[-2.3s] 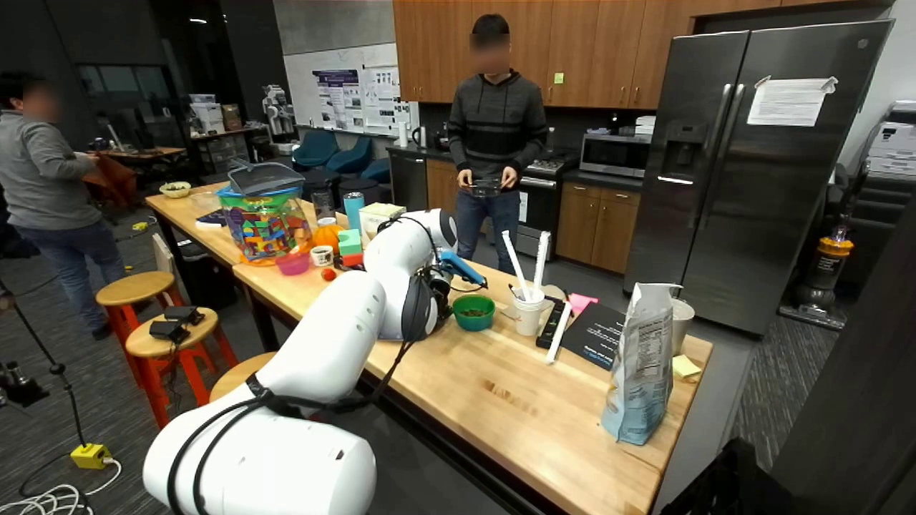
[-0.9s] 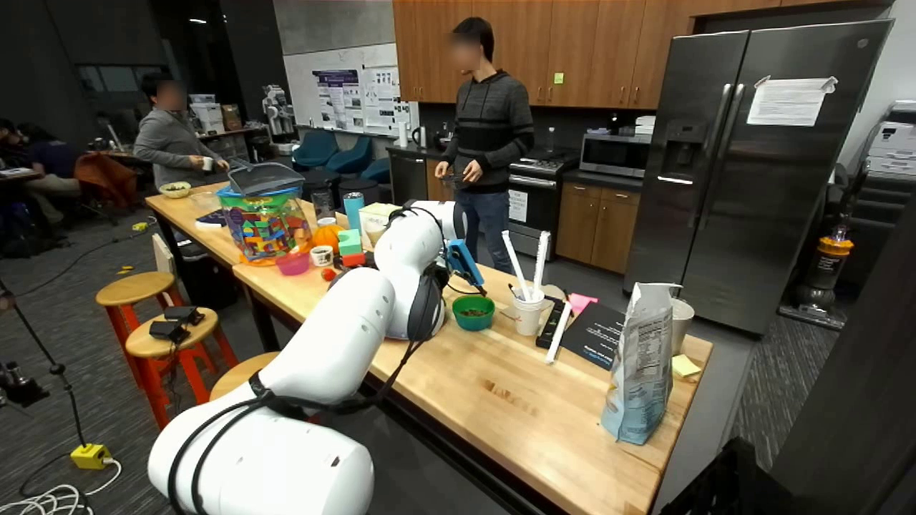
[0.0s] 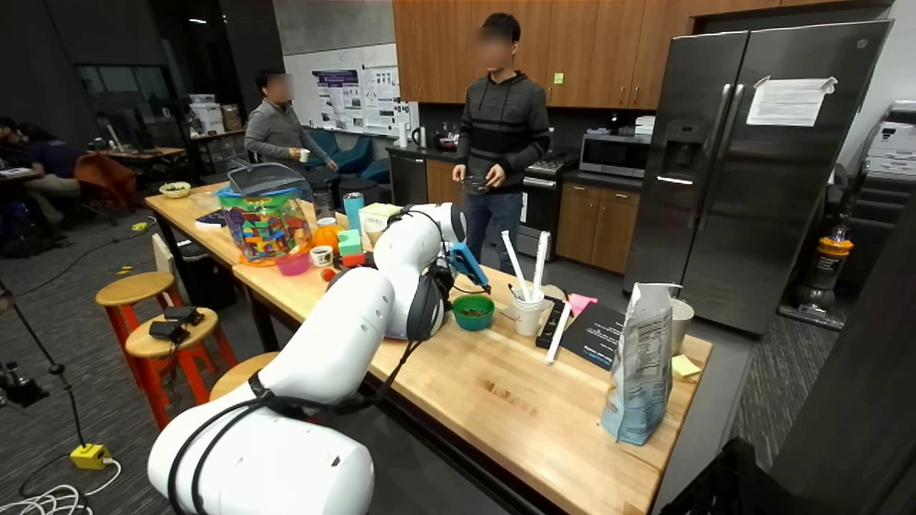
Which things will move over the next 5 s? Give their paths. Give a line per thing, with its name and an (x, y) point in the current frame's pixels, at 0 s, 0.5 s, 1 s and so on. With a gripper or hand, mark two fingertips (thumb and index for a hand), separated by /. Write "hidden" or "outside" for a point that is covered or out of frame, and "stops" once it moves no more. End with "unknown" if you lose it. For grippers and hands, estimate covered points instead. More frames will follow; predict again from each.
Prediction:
black slotted spoon: hidden (448, 309) (452, 305) (456, 295) (451, 284) (442, 286) (430, 286) (432, 276) (438, 272) (447, 272) (456, 274)
hand of person in striped hoodie on the left: (464, 175)/(461, 182) (497, 184)/(494, 191) (546, 199)/(542, 207) (613, 210)/(607, 219) (706, 219)/(698, 228) (773, 229)/(761, 239) outside outside outside outside outside
hand of person in striped hoodie on the right: (488, 177)/(488, 185) (529, 184)/(531, 192) (569, 188)/(571, 195) (623, 191)/(625, 199) (673, 196)/(673, 203) outside outside outside outside outside outside
gripper: (428, 320)/(427, 319) (437, 320)/(436, 320) (450, 318)/(449, 318) (464, 302)/(463, 302) (468, 288)/(467, 288) (448, 297)/(447, 297) (438, 294)/(437, 294) (439, 285)/(437, 285) (445, 281)/(444, 281) (460, 280)/(459, 280) (467, 279)/(466, 279)

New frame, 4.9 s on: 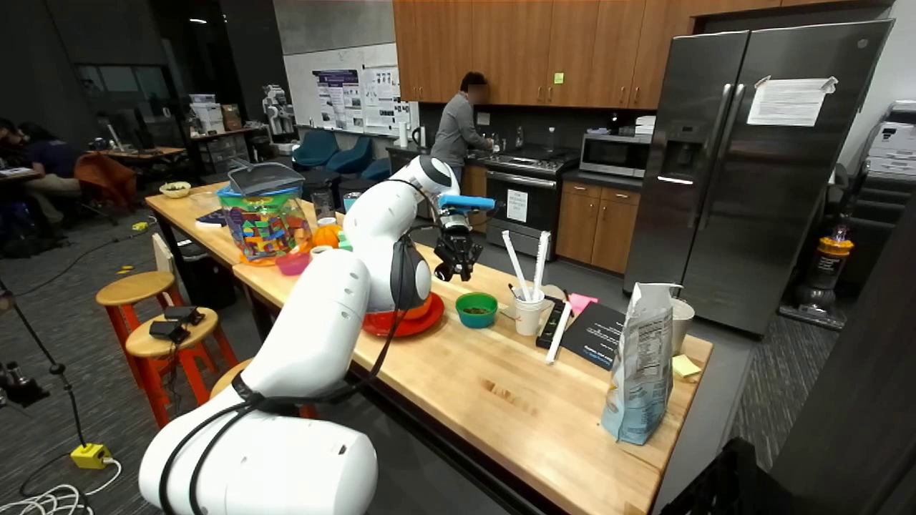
black slotted spoon: (455, 273) (463, 278) (470, 286) (478, 295) (481, 296) (484, 295) (480, 295) (476, 301) (469, 311) (463, 317) (462, 314)
gripper: (467, 279)/(465, 279) (472, 281)/(470, 281) (476, 284)/(474, 284) (483, 289)/(481, 289) (488, 291)/(486, 291) (495, 293)/(493, 294) (493, 299)/(491, 299) (486, 306)/(484, 306) (483, 307)/(480, 307) (489, 307)/(467, 306) (494, 305)/(459, 303)

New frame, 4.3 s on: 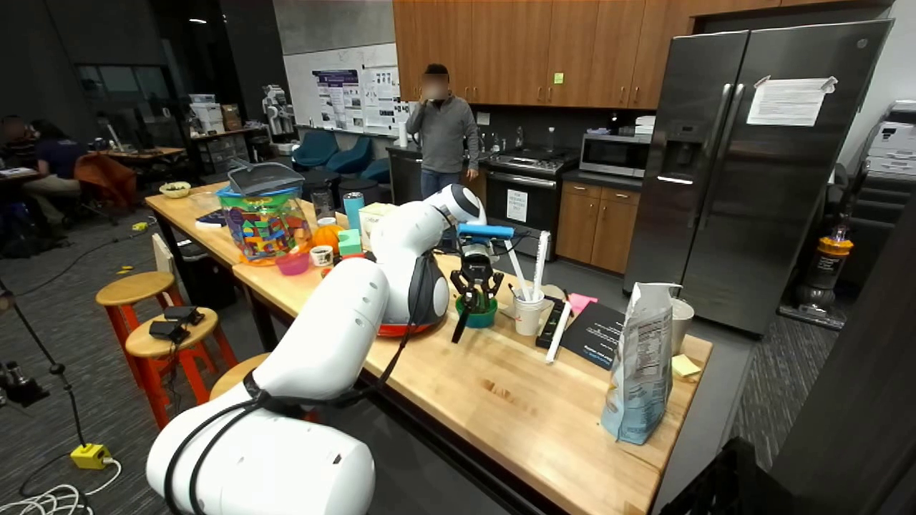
gripper: (486, 308)/(473, 307) (493, 306)/(462, 305) (492, 305)/(457, 303) (479, 301)/(458, 300) (465, 290)/(457, 290) (457, 265)/(433, 264) (437, 257)/(410, 254) (420, 254)/(395, 251) (415, 256)/(392, 254) (418, 267)/(396, 267) (416, 266)/(394, 266)

